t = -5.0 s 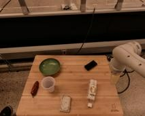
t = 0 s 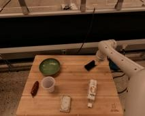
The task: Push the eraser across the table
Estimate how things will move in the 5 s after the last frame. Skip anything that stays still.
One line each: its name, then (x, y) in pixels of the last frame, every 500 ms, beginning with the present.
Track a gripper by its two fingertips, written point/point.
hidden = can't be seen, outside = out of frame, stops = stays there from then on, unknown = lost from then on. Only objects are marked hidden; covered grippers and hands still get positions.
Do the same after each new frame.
robot gripper: (96, 65)/(97, 64) (95, 65)/(97, 64) (95, 65)/(96, 64) (94, 65)/(96, 65) (94, 66)/(95, 65) (93, 66)/(95, 65) (93, 66)/(95, 65) (92, 66)/(94, 66) (92, 66)/(94, 66) stops

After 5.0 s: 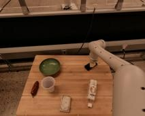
robot gripper: (91, 67)/(93, 66) (91, 67)/(93, 66) (90, 68)/(92, 67) (90, 68)/(92, 67) (90, 68)/(92, 68) (90, 69)/(91, 68) (89, 69)/(91, 68) (89, 69)/(91, 69) (89, 70)/(91, 69) stops

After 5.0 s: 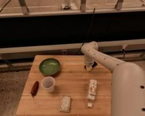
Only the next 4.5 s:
robot gripper: (88, 71)/(90, 70) (88, 71)/(89, 70) (87, 71)/(89, 70) (86, 71)/(88, 70) (86, 72)/(88, 71) (85, 72)/(87, 71) (85, 72)/(86, 71) (84, 72)/(86, 71) (84, 73)/(85, 71) (83, 73)/(85, 72)

